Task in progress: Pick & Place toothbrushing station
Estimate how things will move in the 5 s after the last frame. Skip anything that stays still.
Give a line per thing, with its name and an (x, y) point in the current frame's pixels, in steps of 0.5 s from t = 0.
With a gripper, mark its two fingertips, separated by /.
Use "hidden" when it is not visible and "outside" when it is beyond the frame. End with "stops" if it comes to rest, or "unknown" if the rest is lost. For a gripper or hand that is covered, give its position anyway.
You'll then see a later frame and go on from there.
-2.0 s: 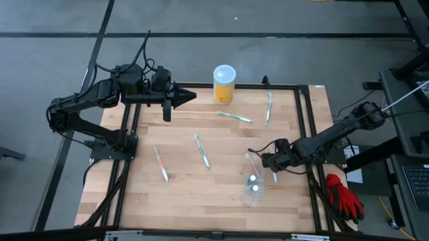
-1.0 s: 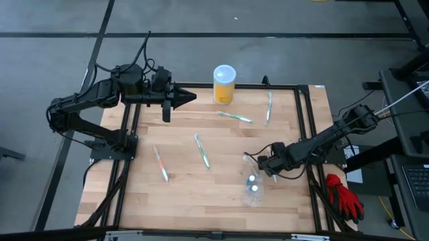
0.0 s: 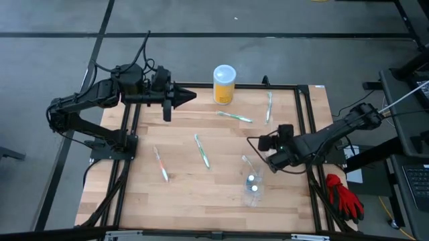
orange and white toothbrush: (271, 137) (267, 138) (262, 148) (260, 156) (259, 161) stops
robot's left gripper: (196, 95)/(196, 96) (192, 90)/(193, 90) (191, 86)/(191, 87) (193, 97)/(193, 98) (204, 103)/(205, 104) (208, 103)/(209, 104) (200, 102)/(200, 103) (167, 130)/(168, 130) (156, 150)/(160, 149) (152, 154)/(159, 153) (157, 153)/(162, 152)
robot's right gripper: (271, 138)/(272, 138) (266, 138)/(267, 138) (260, 151)/(261, 151) (261, 155)/(261, 154) (259, 162)/(259, 162) (257, 167)/(261, 163) (259, 157)/(263, 153) (265, 148)/(268, 144) (263, 152)/(265, 148) (263, 147)/(265, 143) (264, 145)/(266, 142)

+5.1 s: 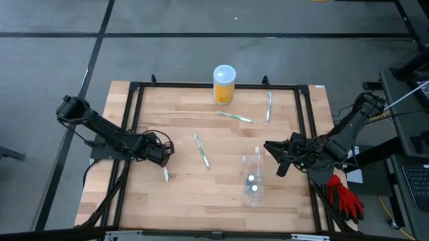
orange and white toothbrush: (164, 164) (185, 147) (207, 131) (225, 138) (243, 145) (256, 151) (260, 155) stops
robot's left gripper: (160, 153)/(163, 152) (186, 143)/(186, 143) (210, 122)/(210, 122) (245, 131)/(245, 131) (255, 145)/(255, 145) (258, 145)/(258, 145) (267, 150)/(267, 150) (266, 152)/(266, 152) (266, 153)/(266, 153) (267, 148)/(267, 148) (267, 148)/(267, 148)
robot's right gripper: (264, 145)/(266, 142) (266, 140)/(268, 138) (272, 132)/(273, 130) (274, 129)/(275, 128) (283, 128)/(284, 127) (287, 130)/(288, 128) (283, 145)/(283, 141) (281, 149)/(281, 139) (276, 148)/(275, 138) (271, 148)/(271, 138) (271, 146)/(271, 141)

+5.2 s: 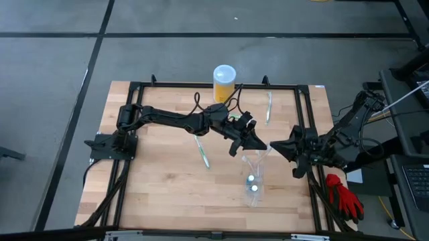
orange and white toothbrush: (263, 155) (264, 153) (260, 163) (257, 169) (257, 167) (257, 168) (258, 164) (257, 164) (254, 165) stops
robot's left gripper: (266, 148)/(266, 148) (266, 140)/(266, 142) (252, 101)/(250, 106) (220, 93)/(220, 98) (206, 100)/(206, 107) (208, 106)/(208, 112) (208, 106)/(208, 113) (208, 106)/(208, 113) (207, 107)/(207, 113) (205, 107)/(206, 113) (199, 106)/(201, 111)
robot's right gripper: (271, 144)/(271, 144) (272, 143)/(272, 143) (267, 151)/(267, 151) (261, 159)/(261, 159) (261, 157)/(261, 157) (260, 159)/(260, 159) (260, 156)/(260, 156) (259, 157)/(259, 157) (256, 164)/(256, 164) (253, 166)/(256, 163) (259, 133)/(263, 131)

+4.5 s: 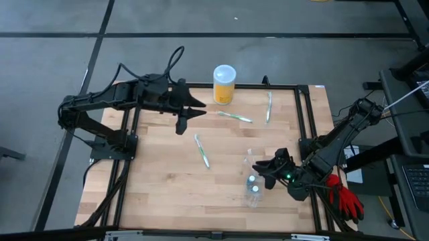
robot's left gripper: (205, 107)/(206, 113) (199, 106)/(201, 111) (202, 116)/(203, 121) (203, 120)/(204, 125) (204, 122)/(205, 127) (204, 122)/(205, 126) (205, 121)/(206, 125) (206, 124)/(206, 128) stops
robot's right gripper: (253, 166)/(256, 163) (259, 133)/(263, 131) (276, 109)/(281, 109) (270, 102)/(277, 102) (269, 102)/(276, 102) (267, 100)/(273, 100) (269, 100)/(272, 100) (269, 101)/(270, 101) (264, 104)/(269, 104) (264, 106)/(267, 106) (261, 103)/(261, 103)

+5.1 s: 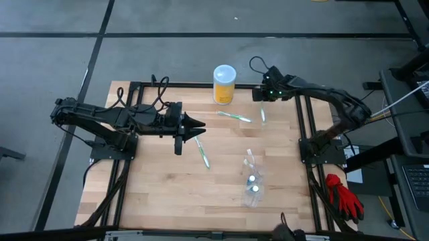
green and white toothbrush: (261, 107) (265, 109) (261, 137) (258, 164) (254, 191) (252, 195) (251, 195) (248, 193) (245, 191) stops
robot's left gripper: (205, 125)/(206, 130) (197, 115)/(199, 120) (180, 105)/(182, 110) (181, 108)/(182, 112) (181, 109)/(183, 114) (182, 111)/(183, 115) (182, 112)/(183, 116) (182, 113)/(184, 117) (182, 113)/(184, 117) (182, 113)/(183, 117) (181, 109)/(183, 114)
robot's right gripper: (261, 99)/(261, 99) (266, 102)/(266, 102) (262, 149)/(262, 149) (260, 181)/(260, 181) (257, 187)/(257, 187) (253, 193)/(253, 193) (251, 195)/(251, 195) (251, 196)/(251, 193) (250, 200)/(251, 192) (242, 170)/(245, 164) (236, 123)/(238, 115)

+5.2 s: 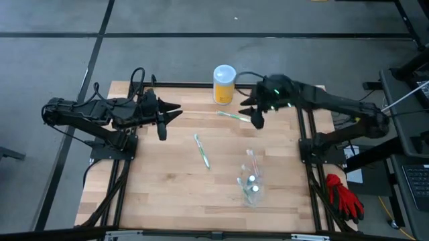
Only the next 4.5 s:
green and white toothbrush: (235, 116) (235, 116) (235, 116) (234, 118) (233, 121) (225, 125) (218, 129) stops
robot's left gripper: (181, 107)/(183, 112) (181, 106)/(183, 110) (181, 109)/(183, 114) (181, 113)/(182, 118) (180, 114)/(182, 118) (181, 113)/(182, 118) (181, 116)/(182, 121) (181, 119)/(182, 124) (179, 122)/(180, 127) (178, 126)/(179, 131)
robot's right gripper: (239, 112)/(241, 105) (234, 119)/(235, 114) (230, 117)/(233, 112) (228, 119)/(230, 115) (227, 120)/(227, 120) (222, 126)/(222, 126) (226, 120)/(226, 120) (214, 129)/(216, 126) (214, 128)/(218, 122) (209, 129)/(212, 123)

